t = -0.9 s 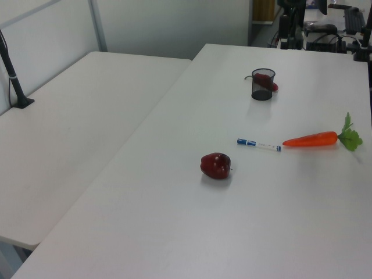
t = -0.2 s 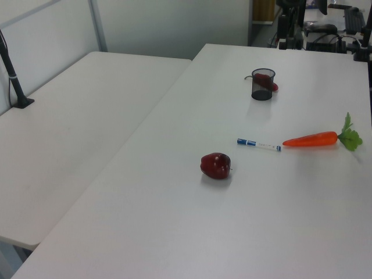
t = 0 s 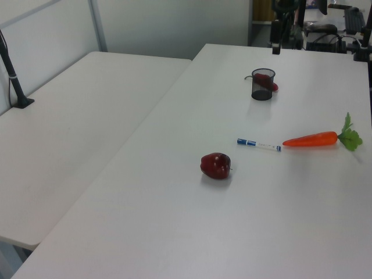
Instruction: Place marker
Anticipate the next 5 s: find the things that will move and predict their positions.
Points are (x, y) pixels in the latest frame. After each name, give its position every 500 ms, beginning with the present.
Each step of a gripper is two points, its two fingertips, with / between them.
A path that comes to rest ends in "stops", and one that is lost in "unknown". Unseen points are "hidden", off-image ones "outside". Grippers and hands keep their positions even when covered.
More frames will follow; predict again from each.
blue and white marker: (259, 145) (259, 145) (259, 145) (259, 145) (259, 145) (259, 145) (258, 145) (255, 142) (253, 123) (256, 93) (259, 66)
gripper: (284, 42)/(276, 53) (273, 69)/(264, 81) (267, 96)/(258, 109) (264, 114)/(254, 128) (259, 128)/(249, 141) (255, 139)/(249, 147) (253, 144)/(251, 146) (250, 141)/(249, 144) (247, 124)/(245, 127) (248, 93)/(246, 95) (259, 63)/(256, 65)

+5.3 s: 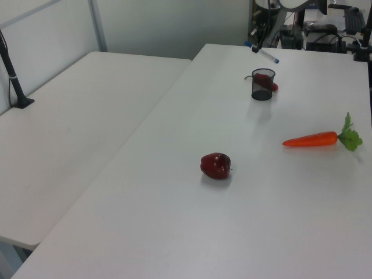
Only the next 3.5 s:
blue and white marker: (262, 52) (257, 43) (254, 56) (256, 66) (260, 75) (261, 79) stops
gripper: (257, 50)/(255, 52) (254, 37)/(251, 39) (251, 55)/(248, 57) (253, 62)/(250, 64) (257, 60)/(248, 68) (249, 55)/(236, 66) (235, 63)/(222, 76) (253, 63)/(242, 76)

